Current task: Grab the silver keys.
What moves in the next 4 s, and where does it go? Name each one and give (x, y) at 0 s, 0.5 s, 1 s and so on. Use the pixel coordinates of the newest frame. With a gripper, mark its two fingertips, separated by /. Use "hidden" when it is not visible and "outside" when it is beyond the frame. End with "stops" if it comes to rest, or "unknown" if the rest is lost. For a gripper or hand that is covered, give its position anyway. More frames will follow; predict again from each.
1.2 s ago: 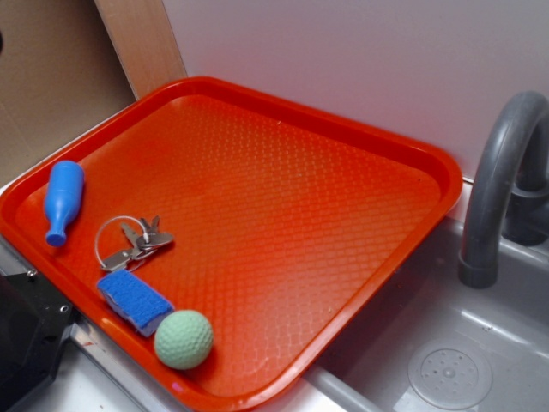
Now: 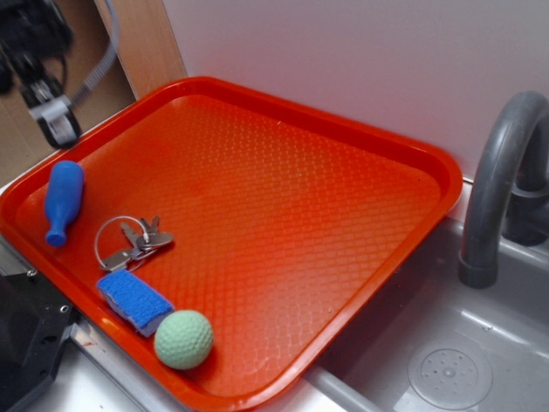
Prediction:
silver keys on a ring: (135, 244) (135, 245) (135, 246) (135, 246) (134, 247) (134, 248) (134, 251) (138, 250) (125, 189)
robot's right gripper: (73, 143)/(78, 150) (126, 209)/(120, 226) (121, 224)/(114, 245) (121, 223)/(113, 245) (118, 222)/(117, 251) (144, 234)/(140, 259) (146, 242)/(142, 260) (142, 254)/(141, 262) (130, 171)/(131, 180)

